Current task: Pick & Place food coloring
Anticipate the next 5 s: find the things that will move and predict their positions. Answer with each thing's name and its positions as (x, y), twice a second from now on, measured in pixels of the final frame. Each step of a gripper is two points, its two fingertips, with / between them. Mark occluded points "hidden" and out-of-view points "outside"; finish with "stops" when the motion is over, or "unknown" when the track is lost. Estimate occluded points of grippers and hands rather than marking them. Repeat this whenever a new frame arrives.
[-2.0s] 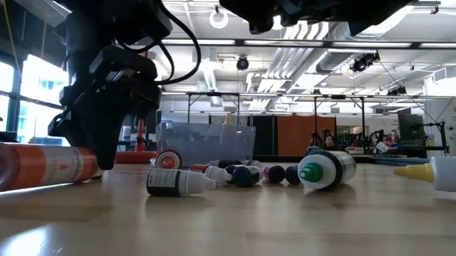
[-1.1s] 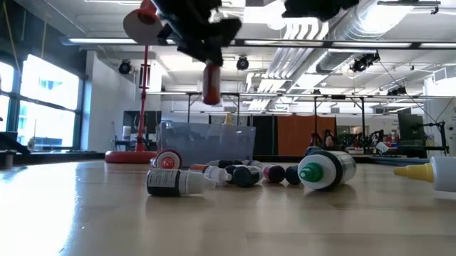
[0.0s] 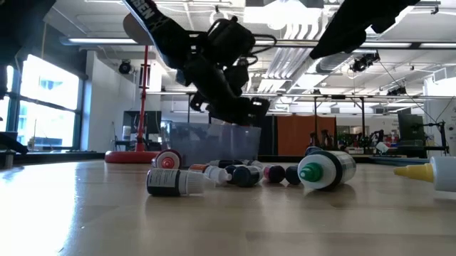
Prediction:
red food coloring bottle: (167, 161) (167, 161) (167, 161) (167, 161) (167, 161) (167, 161) (167, 161) (165, 161) (173, 161) (170, 160) (175, 139)
robot's left gripper: (237, 122)/(245, 124) (242, 122)/(252, 125) (248, 114)/(259, 117) (259, 106)/(270, 107) (225, 57)/(228, 50) (186, 79)/(161, 70) (179, 155)/(151, 160) (180, 158)/(154, 164) (187, 161)/(163, 165) (194, 163)/(170, 167) (190, 173)/(167, 177)
robot's right gripper: (321, 45)/(311, 55) (321, 46)/(312, 56) (321, 46)/(312, 56) (322, 45)/(312, 56) (314, 50)/(309, 58) (314, 49)/(309, 57) (314, 51)/(308, 59) stops

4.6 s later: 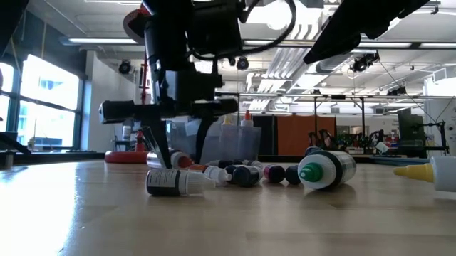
red food coloring bottle: (169, 160) (176, 133) (184, 106) (191, 80) (170, 14) (192, 34) (211, 102) (222, 119) (230, 134) (232, 137) (236, 137)
robot's left gripper: (194, 167)/(171, 171) (189, 173)/(168, 177) (201, 158)/(189, 162) (217, 84)/(211, 85) (187, 6)/(184, 4) (213, 22)/(215, 20) (225, 86)/(230, 84) (240, 111)/(245, 110) (236, 116)/(242, 115) (241, 126)/(247, 125) (241, 125)/(249, 125)
robot's right gripper: (313, 53)/(305, 60) (313, 53)/(305, 60) (313, 53)/(305, 60) (312, 52)/(304, 59) (311, 51)/(304, 59) (309, 48)/(302, 56) stops

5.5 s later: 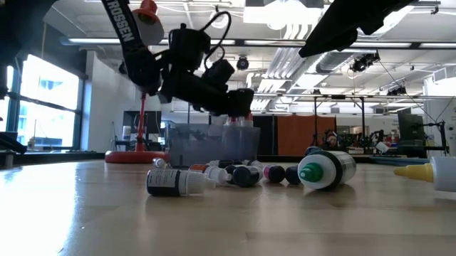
red food coloring bottle: (232, 137) (232, 137) (235, 137) (236, 137) (238, 137) (240, 137) stops
robot's left gripper: (241, 111)/(249, 112) (233, 98)/(240, 100) (219, 136)/(220, 137) (229, 139)/(229, 139) (229, 138)/(229, 138) (230, 136)/(230, 136) (228, 134)/(228, 134) (227, 135)/(227, 135) (231, 129)/(231, 129) (230, 128)/(230, 128) (226, 131)/(226, 131)

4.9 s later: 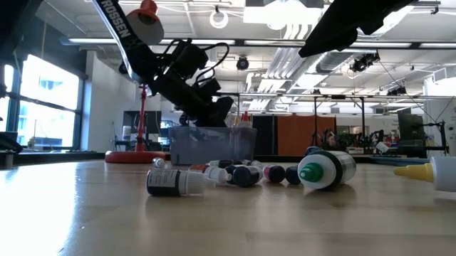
robot's left gripper: (227, 130)/(227, 130) (228, 136)/(228, 136) (233, 140)/(233, 140) (229, 144)/(229, 144) (234, 146)/(234, 146) (232, 145)/(232, 145) (222, 138)/(222, 138) (204, 87)/(204, 87) (145, 52)/(145, 52) (97, 78)/(97, 78) (106, 71)/(106, 71)
robot's right gripper: (307, 45)/(300, 54) (307, 45)/(300, 54) (308, 46)/(300, 54) (308, 46)/(301, 54) (308, 46)/(301, 54) (308, 46)/(301, 54) (308, 46)/(301, 54) (310, 56)/(304, 61) (325, 64)/(309, 70) (345, 96)/(297, 99) (328, 173)/(289, 164)

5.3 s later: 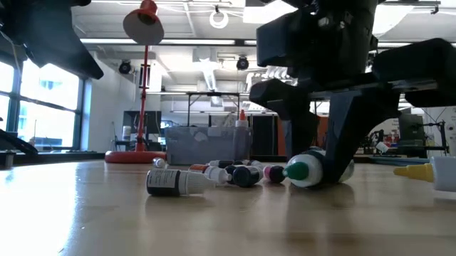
green food coloring bottle: (321, 169) (286, 113) (250, 58) (244, 34) (250, 42) (236, 39) (231, 32) (231, 22) (232, 21) (220, 42) (214, 83)
robot's left gripper: (106, 72)/(106, 72) (103, 73)/(103, 73) (104, 72)/(104, 72) (132, 78)/(132, 77) (209, 14)/outside (229, 22)/(231, 10) (235, 20)/(238, 9) (237, 5)/outside (238, 2)/outside (231, 19)/(234, 14) (210, 73)/(216, 70)
robot's right gripper: (330, 181)/(297, 173) (304, 167)/(282, 163) (216, 12)/(208, 21) (243, 15)/(240, 27) (248, 9)/(244, 20) (226, 28)/(227, 39) (221, 14)/(223, 24) outside/(225, 4) outside/(226, 9) (228, 9)/(236, 19) outside

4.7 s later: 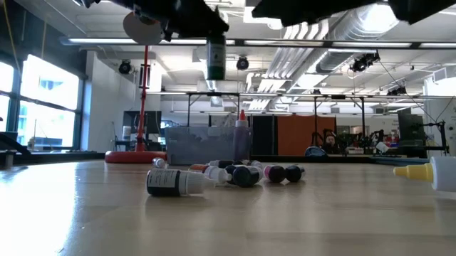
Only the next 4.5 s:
green food coloring bottle: (216, 51) (216, 105) (218, 130) (223, 135) (227, 137) stops
robot's left gripper: (223, 34)/(228, 30) (219, 92)/(224, 90) (225, 125)/(231, 123) (233, 129)/(239, 128) (231, 130)/(238, 129) (230, 131)/(238, 130) (230, 127)/(242, 126) (225, 116)/(236, 116) (216, 133)/(218, 133) (220, 135)/(220, 135)
robot's right gripper: (252, 13)/(264, 12) outside outside (277, 4)/outside stops

